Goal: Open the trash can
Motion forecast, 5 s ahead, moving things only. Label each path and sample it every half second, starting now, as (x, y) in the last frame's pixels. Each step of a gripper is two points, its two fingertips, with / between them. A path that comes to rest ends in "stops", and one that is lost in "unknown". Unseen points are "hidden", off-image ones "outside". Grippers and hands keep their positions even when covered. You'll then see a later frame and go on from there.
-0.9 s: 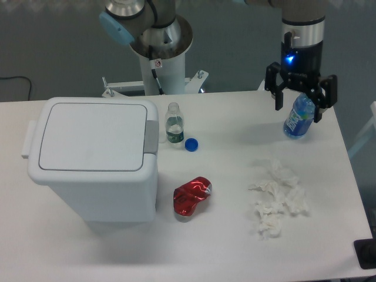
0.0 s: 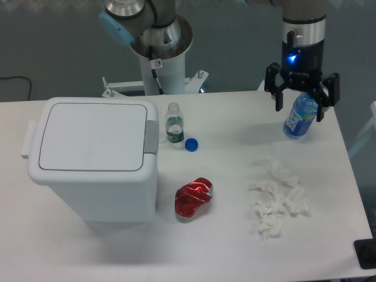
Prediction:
gripper: (319, 119)/(281, 110) (320, 123)/(278, 115) (302, 137)/(257, 131) (269, 147)/(223, 140) (228, 155)/(183, 146) (206, 152)/(163, 142) (196, 152)/(154, 140) (195, 151)/(153, 140) stops

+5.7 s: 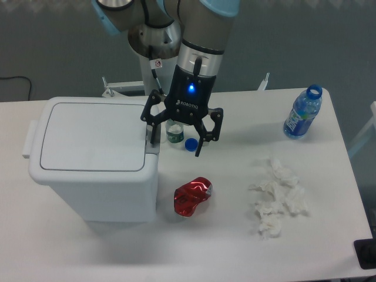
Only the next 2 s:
white trash can: (95, 157) (91, 151) (88, 149) stops
gripper: (195, 154)/(154, 143) (197, 153)/(156, 142) (201, 151)/(159, 140) (233, 141)/(187, 133) (266, 135)/(219, 127)

